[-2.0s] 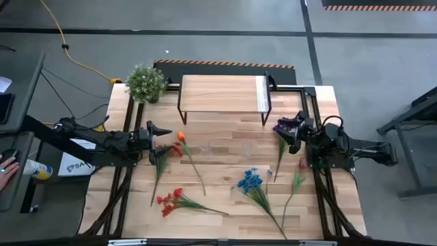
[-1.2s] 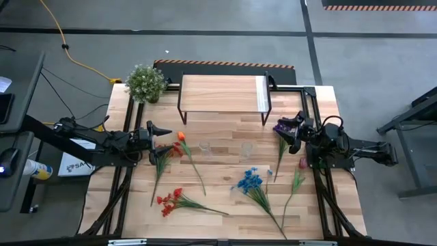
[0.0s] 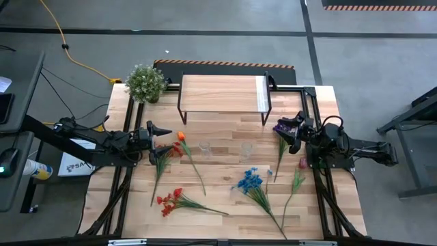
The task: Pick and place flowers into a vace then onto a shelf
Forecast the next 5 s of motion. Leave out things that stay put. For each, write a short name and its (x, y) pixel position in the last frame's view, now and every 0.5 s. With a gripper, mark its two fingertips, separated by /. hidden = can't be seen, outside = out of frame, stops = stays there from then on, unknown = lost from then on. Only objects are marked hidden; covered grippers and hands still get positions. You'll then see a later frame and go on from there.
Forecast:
robot's left gripper: (172, 132)/(174, 147) (172, 131)/(174, 147) (160, 120)/(155, 132) (159, 121)/(152, 136) (164, 120)/(160, 136) stops
robot's right gripper: (276, 129)/(278, 120) (276, 129)/(278, 120) (299, 117)/(297, 108) (324, 108)/(322, 96) (312, 99)/(310, 86) (277, 106)/(273, 91) (259, 142)/(252, 126) (239, 161)/(236, 143) (240, 173)/(238, 155) (255, 181)/(256, 167) (275, 203)/(278, 190)

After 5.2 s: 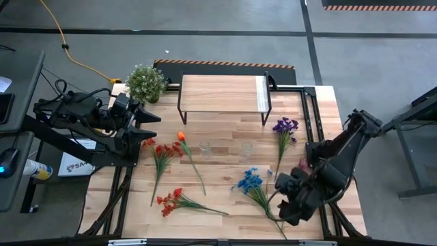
blue flower bunch: (257, 193) (257, 193) (257, 193) (257, 193) (257, 193) (256, 193) (253, 194) (248, 194) (241, 193) (234, 191) (241, 153)
pink tulip: (296, 186) (296, 186) (296, 186) (296, 186) (296, 186) (296, 186) (297, 179) stops
robot's right gripper: (280, 206)/(283, 195) (274, 213)/(278, 204) (270, 210)/(274, 201) (269, 216)/(273, 208) (266, 217)/(270, 208) (264, 211)/(267, 205) (266, 206)/(267, 205) (263, 214)/(263, 213) (254, 218)/(254, 218) (247, 206)/(248, 206) (249, 172)/(249, 172)

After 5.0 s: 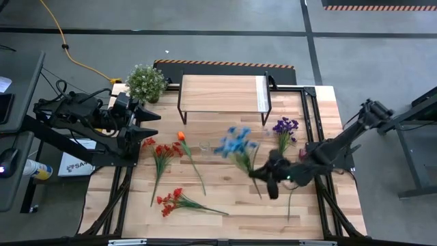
blue flower bunch: (241, 153) (257, 120) (268, 94) (266, 95) (258, 102) (254, 105) (254, 108) (252, 112) (246, 118) (244, 122) (241, 126)
robot's right gripper: (249, 172)/(249, 172) (267, 127)/(267, 127) (264, 114)/(264, 114) (261, 117)/(261, 117) (255, 120)/(255, 119) (249, 121)/(249, 121) (249, 125)/(249, 125) (247, 129)/(247, 129) (243, 133)/(243, 133) (243, 136)/(243, 135) (242, 140)/(243, 140)

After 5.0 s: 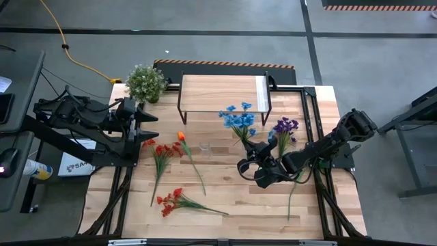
blue flower bunch: (241, 126) (239, 129) (238, 131) (238, 133) (241, 135) stops
robot's right gripper: (242, 140)/(243, 140) (242, 143)/(243, 142) (241, 145)/(242, 144) (241, 145)/(244, 142) (243, 151)/(248, 144) (251, 161)/(255, 152) (264, 175)/(267, 167) (278, 181)/(281, 173) (292, 186)/(295, 179) (300, 184)/(304, 178) (304, 155)/(310, 149)

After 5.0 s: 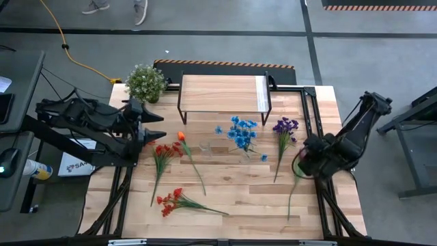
robot's left gripper: (165, 119)/(168, 134) (164, 111)/(170, 126) stops
robot's right gripper: (304, 155)/(310, 149) (304, 134)/(309, 131) (306, 123)/(311, 120) (300, 121)/(304, 116) (299, 121)/(302, 116) (313, 111)/(318, 106) (306, 125)/(312, 121) (300, 139)/(307, 137) (285, 144)/(292, 144) (284, 141)/(291, 142) (284, 140)/(291, 141)

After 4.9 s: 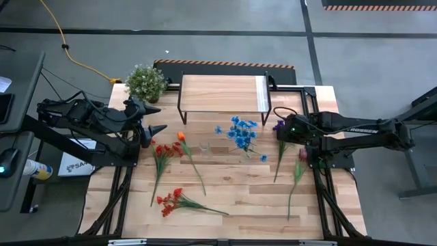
purple flower bunch: (284, 139) (284, 139) (284, 139) (285, 140) (285, 141) (285, 142) (286, 139) (285, 130) (283, 117) (298, 87) (292, 83)
robot's right gripper: (284, 140)/(291, 141) (281, 143)/(288, 144) (279, 145)/(287, 146) (282, 152)/(289, 153) (282, 153)/(287, 153) (284, 154)/(285, 154) (286, 153)/(287, 153) (284, 145)/(285, 145) (275, 131)/(275, 131) (286, 103)/(286, 103) (283, 99)/(283, 99)

